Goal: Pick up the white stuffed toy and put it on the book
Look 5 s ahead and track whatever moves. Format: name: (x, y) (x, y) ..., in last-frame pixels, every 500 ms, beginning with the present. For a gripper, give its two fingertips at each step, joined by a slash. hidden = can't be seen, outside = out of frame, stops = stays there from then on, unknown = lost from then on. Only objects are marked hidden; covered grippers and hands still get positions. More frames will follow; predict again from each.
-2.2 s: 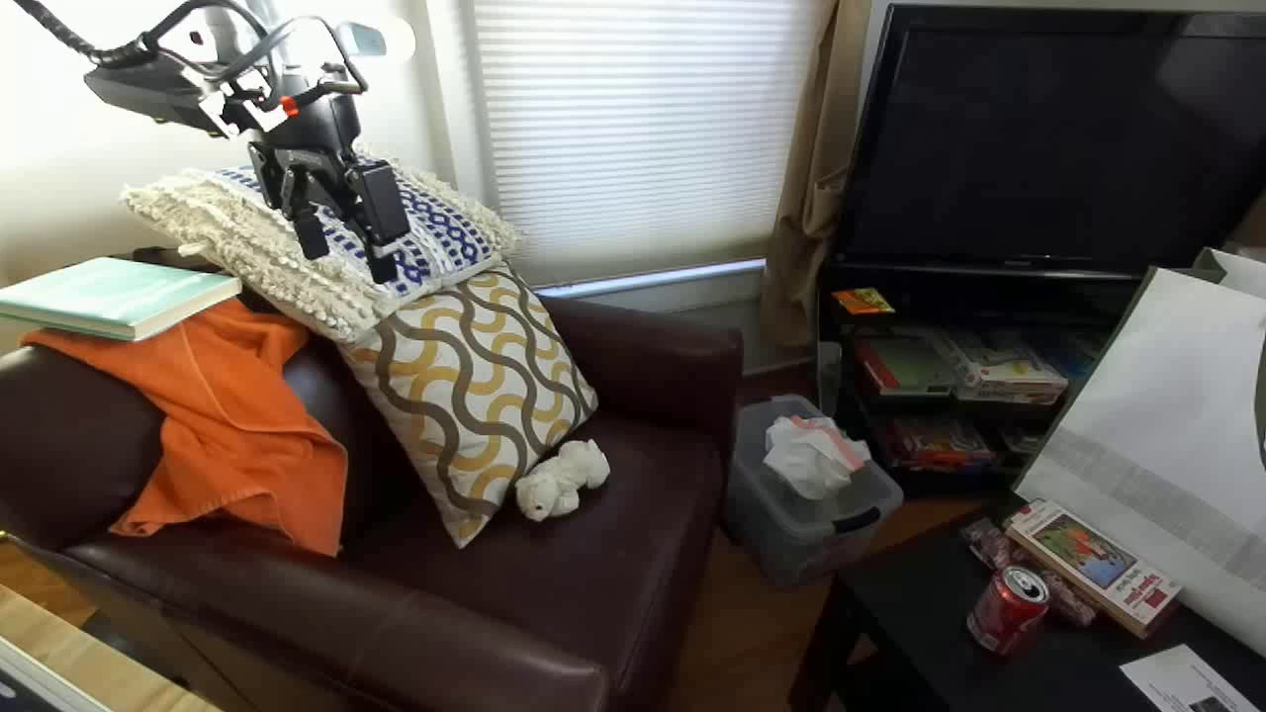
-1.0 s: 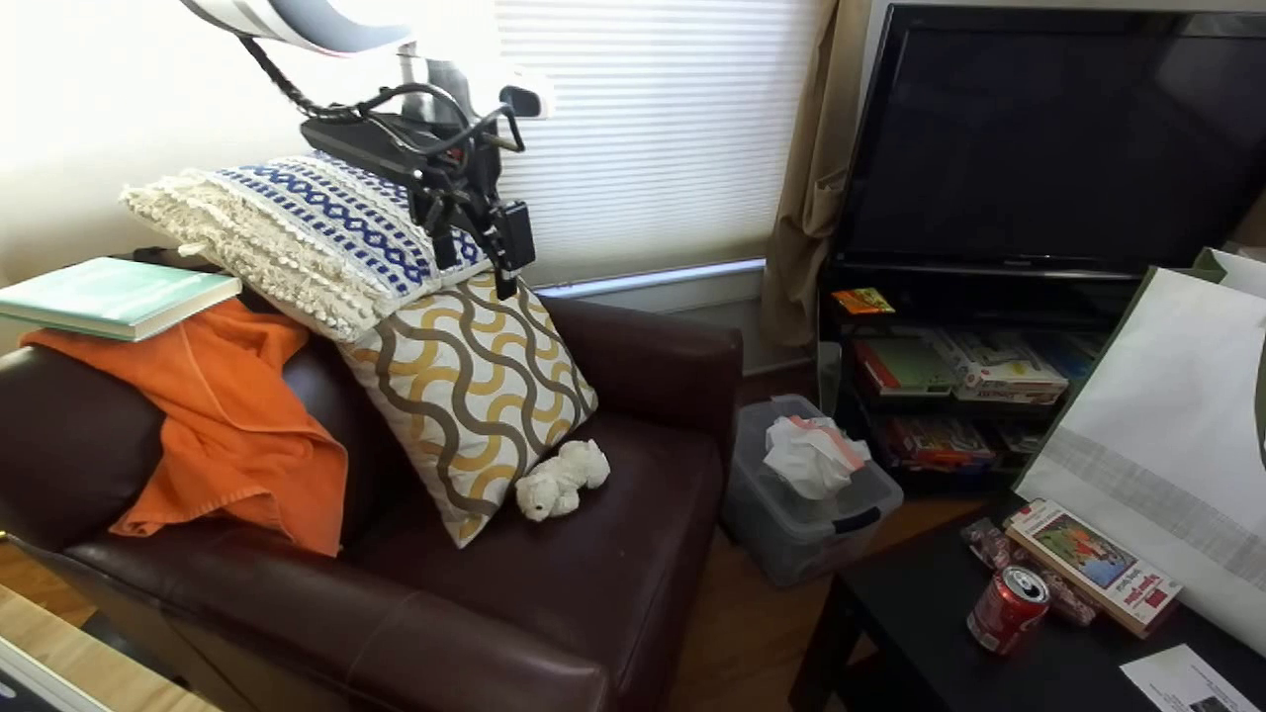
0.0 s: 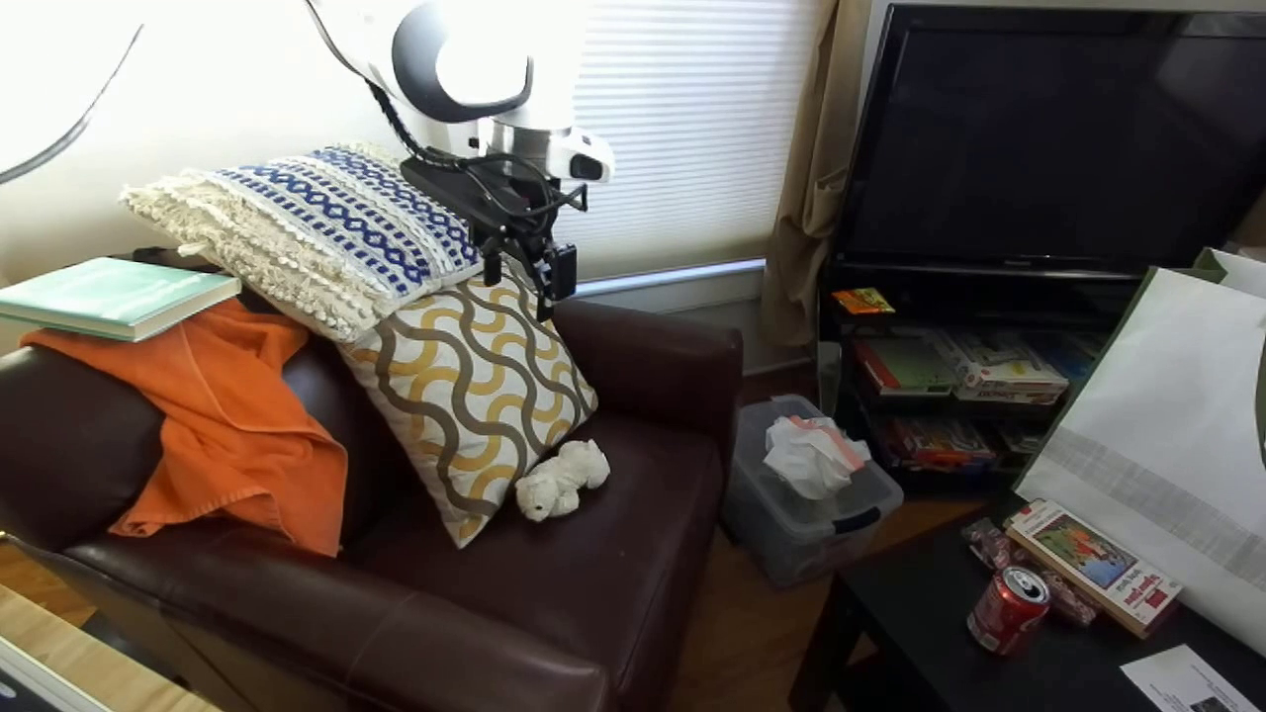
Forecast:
white stuffed toy: (562, 479) (562, 479) (562, 479) (562, 479) (562, 479) (562, 479) (562, 481) (563, 480) (564, 453) (529, 398) (433, 307)
gripper: (544, 319)/(495, 288) (565, 372)/(523, 340) (574, 442)/(535, 412) (563, 482)/(526, 453) (562, 480)/(524, 450) (565, 489)/(526, 462) (565, 499)/(534, 478) (556, 496)/(545, 489) (560, 468)/(554, 464) (519, 406)/(512, 403) (429, 315)/(420, 315)

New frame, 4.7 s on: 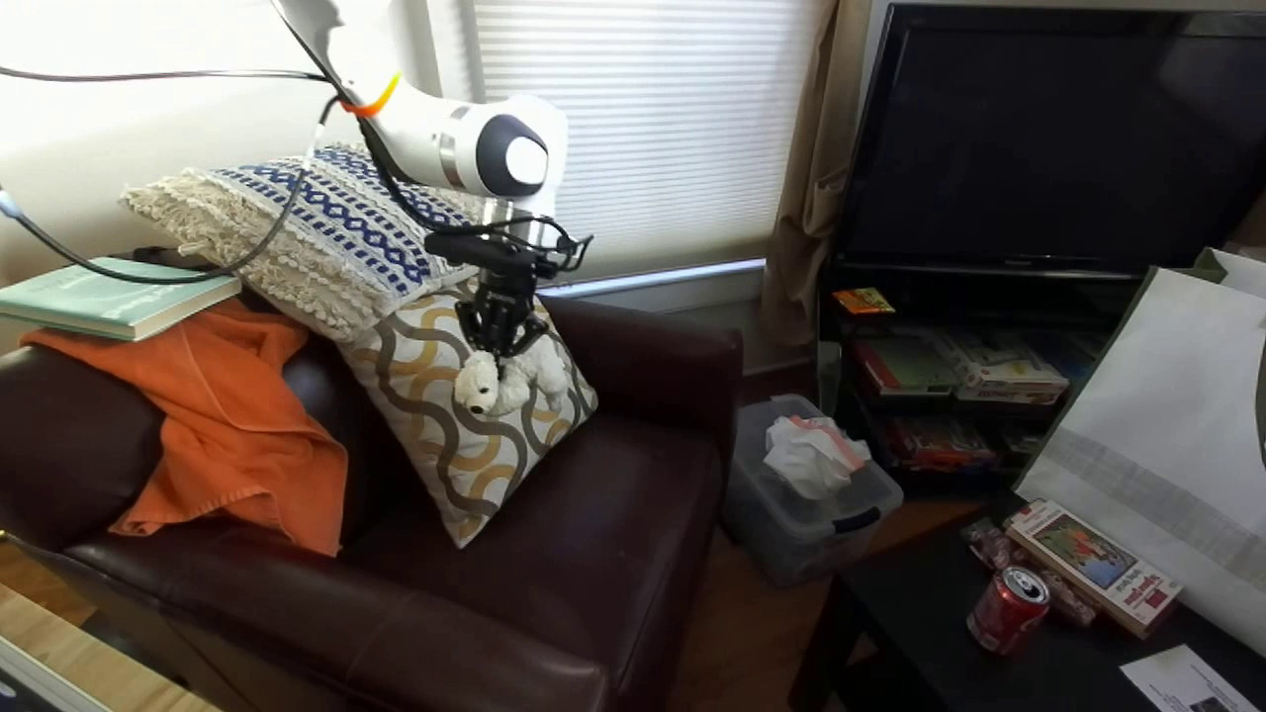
white stuffed toy: (510, 376) (393, 274) (265, 202) (228, 212) (230, 222) (214, 225) (150, 212) (109, 206) (127, 216) stops
gripper: (497, 382)/(489, 380) (383, 274)/(372, 275) (258, 195)/(245, 196) (238, 207)/(226, 208) (245, 212)/(234, 213) (222, 227)/(213, 230) (157, 204)/(150, 207) (139, 199)/(135, 201) (151, 205)/(147, 208) stops

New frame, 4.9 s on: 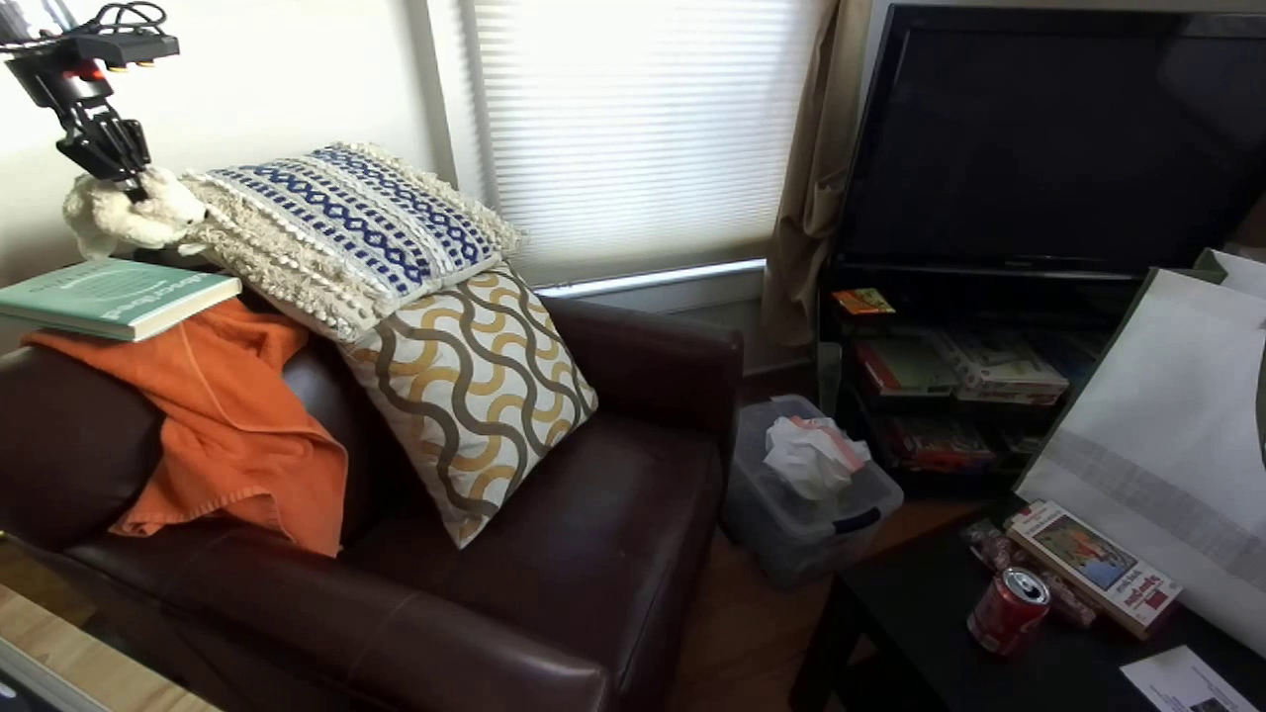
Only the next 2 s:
white stuffed toy: (131, 214) (125, 214) (107, 231) (89, 250) (92, 259)
gripper: (155, 203)/(150, 205) (152, 203)/(148, 206) (120, 222)/(118, 225) (120, 245)/(117, 248) (121, 239)/(102, 251)

